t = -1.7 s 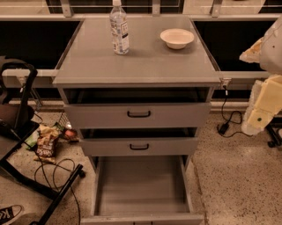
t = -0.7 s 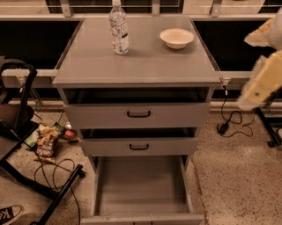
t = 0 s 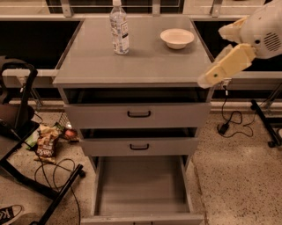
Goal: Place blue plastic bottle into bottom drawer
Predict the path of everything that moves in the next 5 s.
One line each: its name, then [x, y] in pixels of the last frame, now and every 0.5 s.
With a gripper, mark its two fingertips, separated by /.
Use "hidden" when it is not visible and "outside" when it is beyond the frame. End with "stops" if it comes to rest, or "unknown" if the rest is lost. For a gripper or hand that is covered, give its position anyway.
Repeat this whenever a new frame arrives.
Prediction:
robot gripper: [200, 83]/[212, 67] [173, 66]/[186, 52] [154, 45]/[167, 33] [153, 43]/[165, 33] [145, 40]/[156, 31] [134, 37]/[144, 29] [124, 33]/[133, 25] [114, 30]/[123, 22] [108, 28]/[116, 21] [106, 29]/[114, 22] [104, 30]/[111, 22]

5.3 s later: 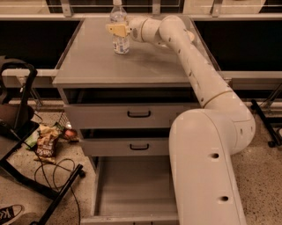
clear plastic bottle with blue label: [120, 29] [121, 29] [123, 21] [136, 9] [157, 1] [174, 15] [185, 54] [184, 94] [181, 116] [178, 129] [175, 142]
robot gripper: [107, 28]/[111, 24] [109, 27]/[111, 24] [111, 20]/[113, 17] [123, 9]/[125, 6] [143, 0]/[146, 0] [157, 16]/[160, 14] [167, 56]/[169, 51] [166, 97]/[169, 92] [165, 120]/[168, 115] [163, 134]/[167, 129] [162, 148]/[166, 142]

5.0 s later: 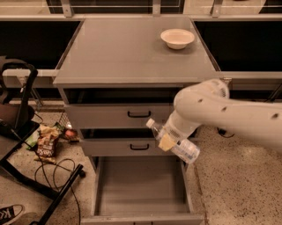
clear plastic bottle with blue label: [175, 142] [174, 156] [174, 170] [169, 169] [169, 169] [161, 172] [150, 177] [144, 184] [142, 192] stops
robot gripper: [162, 148]/[166, 142] [163, 163]/[167, 156] [165, 177]/[169, 169] [162, 176]/[165, 168] [162, 176]/[165, 167] [155, 179]/[158, 171] [144, 183]/[147, 176] [139, 190]/[142, 183] [137, 198]/[140, 191] stops

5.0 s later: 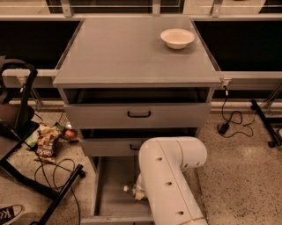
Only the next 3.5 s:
robot gripper: [137, 199]/[140, 191] [138, 203]/[141, 189] [138, 207]/[142, 186] [142, 203]/[145, 182] [152, 203]/[154, 181] [154, 208]/[157, 186] [153, 206]/[156, 184] [159, 202]/[161, 181]

